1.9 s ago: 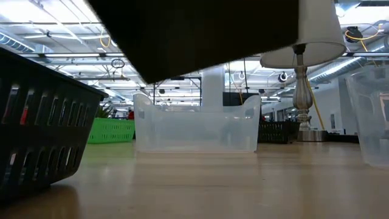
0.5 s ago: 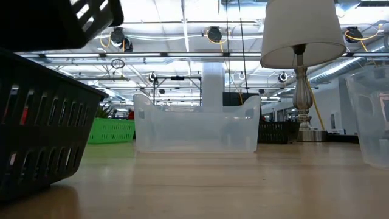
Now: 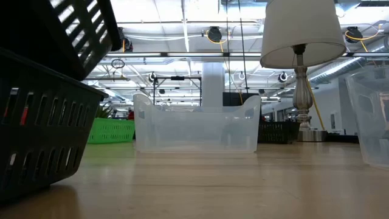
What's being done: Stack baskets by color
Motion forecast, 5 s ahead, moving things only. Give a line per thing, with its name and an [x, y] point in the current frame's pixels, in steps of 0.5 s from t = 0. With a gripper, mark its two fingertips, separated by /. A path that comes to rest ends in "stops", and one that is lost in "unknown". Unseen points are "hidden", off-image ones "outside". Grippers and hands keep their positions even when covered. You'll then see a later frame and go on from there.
black slotted basket: [44, 29] [38, 82] [40, 108] stops
clear plastic bin: [376, 117] [376, 117] [376, 117] [376, 117] [376, 117] [376, 117] [376, 117] [372, 116] [362, 115] [355, 109] [340, 63]
robot's right gripper: outside outside outside outside outside outside outside/[363, 78] [369, 95]/[362, 96] [366, 104]/[355, 104] [372, 96]/[372, 97] [388, 13]/[388, 13]

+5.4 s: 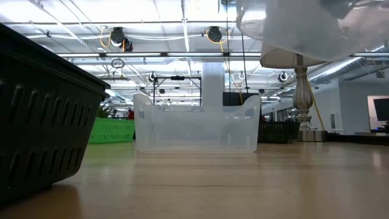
clear plastic bin: [316, 15] [265, 10] [252, 18] [238, 22] [227, 32] [228, 45] [228, 59] [217, 46] [198, 16] [194, 34] [194, 58]
robot's left gripper: outside outside outside outside [208, 2]/[209, 1] [202, 19]/[210, 14] [206, 30]/[207, 30] [206, 28]/[206, 28] outside [200, 19]/[200, 19] [201, 52]/[201, 52]
robot's right gripper: [324, 4]/[324, 4] [295, 9]/[295, 9] [288, 11]/[288, 11] [285, 13]/[285, 13] [283, 5]/[283, 5] [280, 2]/[280, 2] outside outside outside outside outside

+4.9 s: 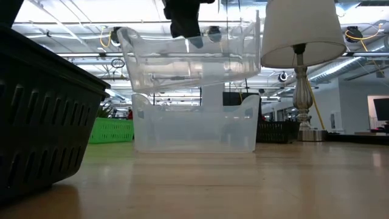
clear plastic bin: [193, 58] [195, 58] [199, 58] [194, 80] [193, 103] [193, 114] stops
robot's left gripper: [201, 47]/[201, 47] [201, 48]/[201, 48] [203, 46]/[203, 46] [203, 62]/[203, 62] [203, 75]/[204, 74] [204, 68]/[207, 65] [191, 14]/[194, 10] [166, 27]/[168, 26] [124, 47]/[124, 46] [124, 52]/[125, 50] [120, 55]/[121, 52]
robot's right gripper: outside outside outside outside outside outside outside outside outside/[300, 2] [281, 71]/[281, 70] [270, 107]/[271, 106]

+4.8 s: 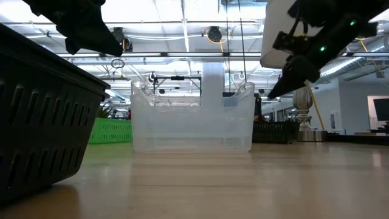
black slotted basket: [271, 131] [271, 131] [272, 129] [262, 121] [247, 82] [230, 42] [204, 25] [197, 20] [195, 18] [193, 16] [180, 3]
robot's left gripper: [122, 54]/[123, 51] [120, 52]/[121, 49] [123, 49]/[124, 46] [123, 49]/[124, 46] [129, 39]/[129, 36] outside outside outside [194, 12]/[197, 6] [193, 4]/[193, 3] outside
robot's right gripper: [270, 98]/[270, 97] [276, 118]/[277, 115] [282, 128]/[283, 125] [281, 127]/[281, 127] [264, 94]/[264, 94] [258, 35]/[258, 35] [238, 27]/[238, 27] [228, 9]/[228, 9] [229, 14]/[229, 14] [231, 8]/[230, 9] outside

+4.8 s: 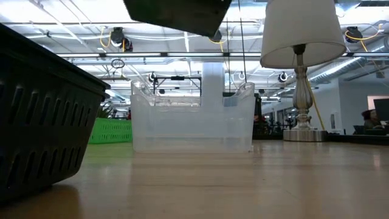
black slotted basket: [180, 3] hidden hidden hidden [52, 6] [50, 26] [48, 60] [46, 94] stops
robot's left gripper: outside outside outside outside outside outside outside outside outside outside [152, 34]/[152, 33]

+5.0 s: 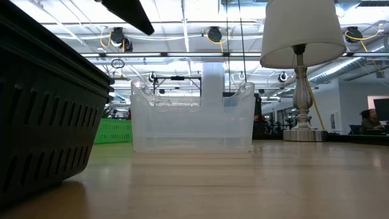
clear plastic bin: [191, 124] [191, 124] [191, 124] [191, 124] [191, 124] [191, 124] [193, 113] [188, 57] [176, 14] [172, 3] [184, 17]
robot's left gripper: [152, 34]/[152, 33] [165, 64]/[165, 66] [160, 87]/[164, 87] [161, 104]/[171, 102] [160, 113]/[171, 112] [158, 120]/[167, 121] [166, 110]/[166, 110] [161, 60]/[162, 60] [146, 16]/[146, 15] outside [162, 19]/[161, 19]
robot's right gripper: outside outside [279, 18]/[271, 15] [274, 10]/[270, 9] [273, 12]/[269, 11] [273, 12]/[269, 11] [273, 12]/[269, 11] [273, 19]/[269, 17] stops

